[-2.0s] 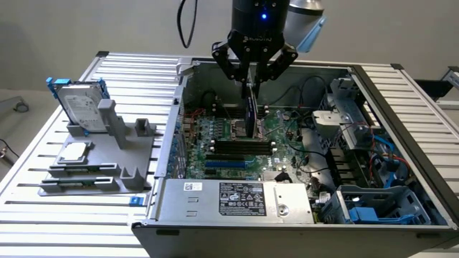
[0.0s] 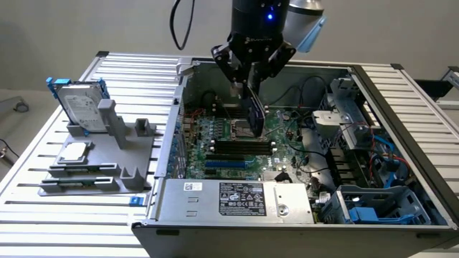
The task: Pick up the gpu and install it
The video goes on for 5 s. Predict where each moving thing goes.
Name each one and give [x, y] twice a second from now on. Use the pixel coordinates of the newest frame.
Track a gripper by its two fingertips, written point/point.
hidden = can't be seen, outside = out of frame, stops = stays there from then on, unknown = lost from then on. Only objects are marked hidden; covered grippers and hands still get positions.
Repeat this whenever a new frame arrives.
graphics card: [250, 96] [248, 96] [247, 96] [246, 95] [244, 95] [243, 95] [242, 95] [241, 95] [240, 96] stops
gripper: [252, 94]/[243, 95] [251, 93]/[242, 95] [250, 92]/[242, 94] [250, 91]/[242, 94] [249, 90]/[241, 94] [248, 90]/[241, 93] [247, 90]/[240, 94] [245, 91]/[240, 96] [244, 92]/[239, 97] stops

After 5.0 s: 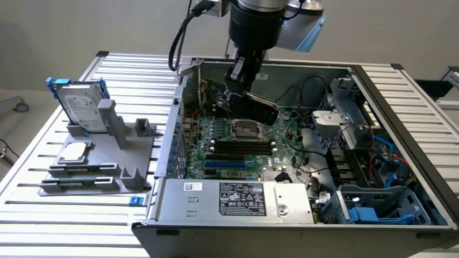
gripper: [242, 95]/[238, 100] [241, 96]/[238, 102] [240, 98]/[238, 104] [239, 98]/[238, 104] [240, 95]/[239, 101] [239, 92]/[238, 98] [240, 86]/[239, 92] [239, 86]/[239, 92] [239, 87]/[239, 93] [239, 92]/[239, 98] [239, 98]/[239, 105]

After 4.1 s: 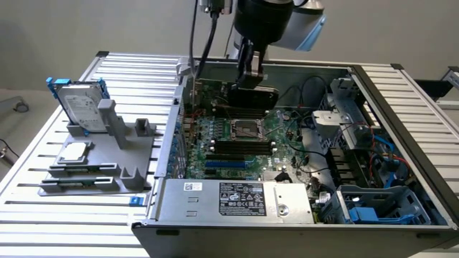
graphics card: [235, 94] [234, 99] [233, 105] [233, 110] [232, 116] [231, 120] [230, 123] [229, 127] [227, 130] [227, 133] [226, 136]
gripper: [239, 87]/[239, 94] [239, 93]/[239, 100] [239, 99]/[239, 106] [238, 104]/[238, 111] [238, 109]/[238, 116] [237, 113]/[238, 120] [238, 116]/[238, 123] [233, 119]/[234, 126] [231, 123]/[231, 130] [230, 126]/[231, 133] [230, 129]/[230, 136]

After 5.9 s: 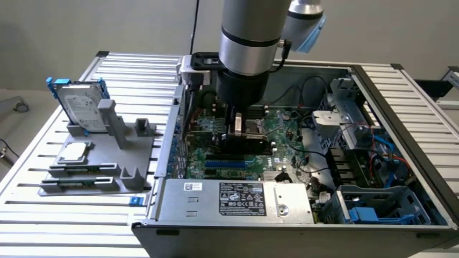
graphics card: [225, 142] [225, 143] [224, 145] [223, 147] [222, 149] [221, 150] stops
gripper: [230, 135]/[230, 142] [230, 135]/[230, 142] [229, 138]/[230, 145] [229, 141]/[229, 148] [228, 142]/[228, 149] [227, 144]/[227, 151] stops

